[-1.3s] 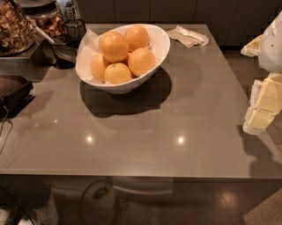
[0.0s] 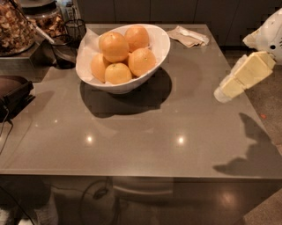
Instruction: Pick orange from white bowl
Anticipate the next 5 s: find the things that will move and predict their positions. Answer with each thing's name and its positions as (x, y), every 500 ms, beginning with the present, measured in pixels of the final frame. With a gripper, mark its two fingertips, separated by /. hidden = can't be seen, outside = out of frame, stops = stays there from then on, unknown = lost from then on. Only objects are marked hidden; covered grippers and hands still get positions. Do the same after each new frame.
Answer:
robot gripper: (220, 98)/(244, 41) (210, 91)/(234, 37) (200, 84)/(224, 33) (179, 81)/(199, 27) (159, 77)/(174, 21) (141, 72)/(153, 16) (127, 66)/(140, 14) (114, 60)/(127, 10) (108, 53)/(117, 11) (108, 54)/(116, 16) (108, 55)/(114, 20)

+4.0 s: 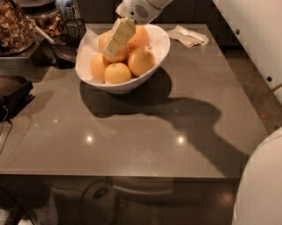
round orange: (115, 47) (115, 47) (115, 47) (115, 47) (115, 47) (115, 47) (114, 46) (113, 45) (113, 45) (108, 39) (105, 37)
robot gripper: (108, 53)/(117, 11) (108, 54)/(116, 16) (108, 55)/(114, 20) (108, 56)/(114, 24) (109, 59)/(115, 28) (110, 62)/(116, 32) (110, 62)/(116, 34) (110, 60)/(115, 35) (109, 60)/(115, 35) (104, 54)/(110, 28) (101, 53)/(107, 26)

